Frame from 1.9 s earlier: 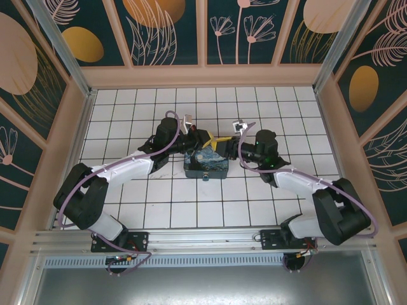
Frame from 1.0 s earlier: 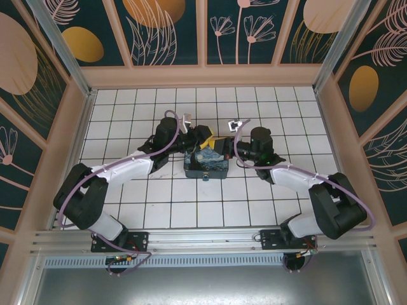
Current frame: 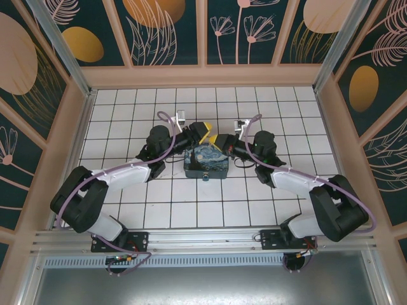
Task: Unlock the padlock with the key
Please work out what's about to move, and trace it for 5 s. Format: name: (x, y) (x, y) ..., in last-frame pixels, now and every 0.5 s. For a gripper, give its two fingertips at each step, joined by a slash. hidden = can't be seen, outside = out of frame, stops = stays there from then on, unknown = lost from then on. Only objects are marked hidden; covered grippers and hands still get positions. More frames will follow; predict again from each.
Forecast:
small silver keys on a ring: (211, 134) (210, 136) (208, 137) (204, 137) (197, 136) (196, 135) (195, 134) (194, 135) (194, 135) (207, 137) (216, 145)
robot's left gripper: (209, 130)/(211, 126) (210, 132)/(211, 130) (210, 131)/(210, 130) (202, 129)/(202, 129) (196, 125)/(196, 125) (196, 125)/(196, 125) (195, 125)/(195, 124) (195, 124)/(195, 124) (194, 124)/(194, 124) (187, 126)/(190, 118) (189, 154)/(200, 151)
robot's right gripper: (210, 139)/(210, 139) (207, 138)/(207, 138) (207, 137)/(207, 140) (225, 139)/(227, 144) (211, 130)/(212, 134) (198, 129)/(198, 132) (196, 132)/(196, 134) (196, 133)/(196, 133) (196, 133)/(196, 133) (209, 135)/(209, 135) (221, 143)/(221, 143)

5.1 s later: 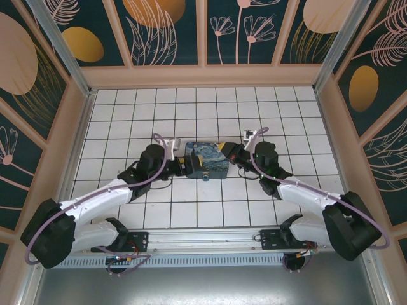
robot's left gripper: (190, 162)/(201, 160) (195, 184)/(206, 185) (198, 179)/(209, 182) (200, 175)/(211, 178) (203, 173)/(214, 177) (205, 173)/(216, 177) (206, 174)/(215, 176) (206, 174)/(215, 176) (207, 175)/(214, 176) stops
robot's right gripper: (220, 145)/(220, 146) (218, 154)/(218, 154) (224, 152)/(224, 152) (222, 149)/(222, 149) stops

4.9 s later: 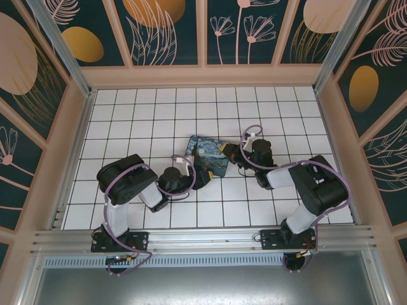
small silver keys on a ring: (219, 149) (219, 149) (219, 149) (221, 157) (224, 174) (223, 183) (222, 182) (220, 180) (220, 177) (221, 174) (221, 172)
robot's left gripper: (207, 174)/(212, 174) (207, 173)/(211, 173) (209, 172)/(210, 172) (209, 172)/(210, 172) (212, 172)/(213, 172) (214, 172)/(215, 171) (214, 172)/(214, 172) (214, 172)/(214, 172) (214, 172)/(214, 172) (214, 169)/(215, 169) (216, 166)/(216, 166)
robot's right gripper: (221, 148)/(221, 148) (221, 148)/(221, 148) (221, 147)/(221, 148) (223, 146)/(223, 146) (228, 176)/(228, 177) (225, 180)/(225, 181) (224, 181)/(224, 181) (221, 177)/(221, 177) (221, 177)/(221, 177) (222, 173)/(222, 173) (224, 170)/(224, 170)

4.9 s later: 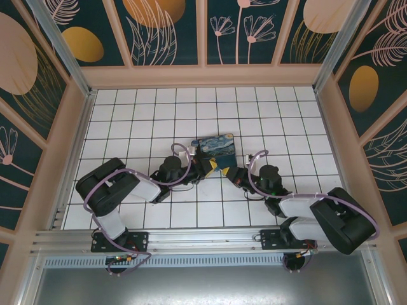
robot's right gripper: (224, 170)/(224, 170) (224, 170)/(224, 170) (224, 166)/(224, 166) (222, 163)/(222, 163) (220, 161)/(220, 161) (219, 160)/(220, 162) (224, 163)/(228, 170) (217, 173)/(228, 174) (220, 180)/(230, 178) (224, 181)/(234, 179) (219, 185)/(228, 181)

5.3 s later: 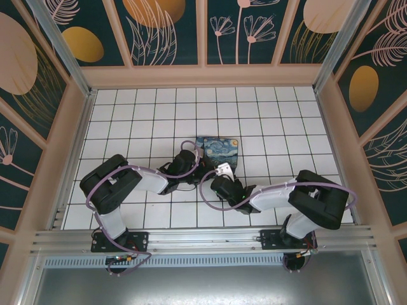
Starry Night tin box: (216, 154) (217, 152) (217, 154) (217, 154) (216, 153) (214, 150) (214, 149) (214, 149) (215, 147) (218, 146) (221, 144)
small blue padlock: hidden hidden hidden hidden (218, 173) (217, 170) (216, 167) (215, 166) (216, 165) (218, 164) (221, 162)
robot's left gripper: (216, 173)/(217, 172) (216, 170)/(217, 169) (216, 171)/(217, 171) (214, 174)/(219, 171) (206, 174)/(218, 168) (200, 169)/(215, 163) (192, 152)/(208, 145) (192, 151)/(208, 145) (191, 150)/(207, 143) (189, 142)/(208, 139) (187, 143)/(206, 142)
robot's right gripper: (219, 182)/(228, 178) (222, 176)/(225, 175) (214, 178)/(224, 174) (221, 178)/(233, 176) (220, 170)/(230, 171) (220, 165)/(228, 166) (220, 171)/(228, 171) (215, 168)/(223, 168) (215, 168)/(217, 168) (219, 168)/(219, 168) (220, 168)/(228, 169)

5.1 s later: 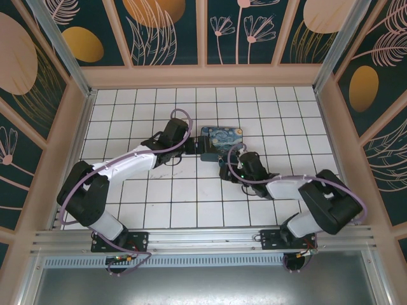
Starry Night tin box: (221, 144) (220, 140) (218, 137) (218, 136) (218, 136) (218, 136) (218, 137) (218, 137) (218, 136) (217, 135) (212, 139)
small blue padlock: (221, 162) (222, 158) (223, 154) (223, 153) (223, 153) (222, 153) (221, 154) (220, 154) (219, 153) (218, 152) (216, 154)
small silver keys on a ring: hidden hidden (223, 158) (223, 158) (222, 158) (220, 158) (218, 159) (216, 158) stops
robot's left gripper: (186, 144)/(206, 142) (185, 135)/(206, 135) (182, 134)/(203, 136) (185, 130)/(206, 133) (188, 130)/(209, 132) (189, 130)/(210, 132) (192, 132)/(212, 133) (192, 132)/(212, 133) (192, 132)/(212, 133) (191, 135)/(211, 136) (198, 158)/(211, 158)
robot's right gripper: (222, 170)/(231, 171) (227, 164)/(237, 167) (225, 140)/(233, 143) (226, 157)/(234, 159) (220, 150)/(227, 152) (222, 151)/(224, 152) (220, 152)/(225, 154) (221, 155)/(223, 156) (219, 152)/(222, 153) (219, 152)/(219, 152) (216, 155)/(216, 155)

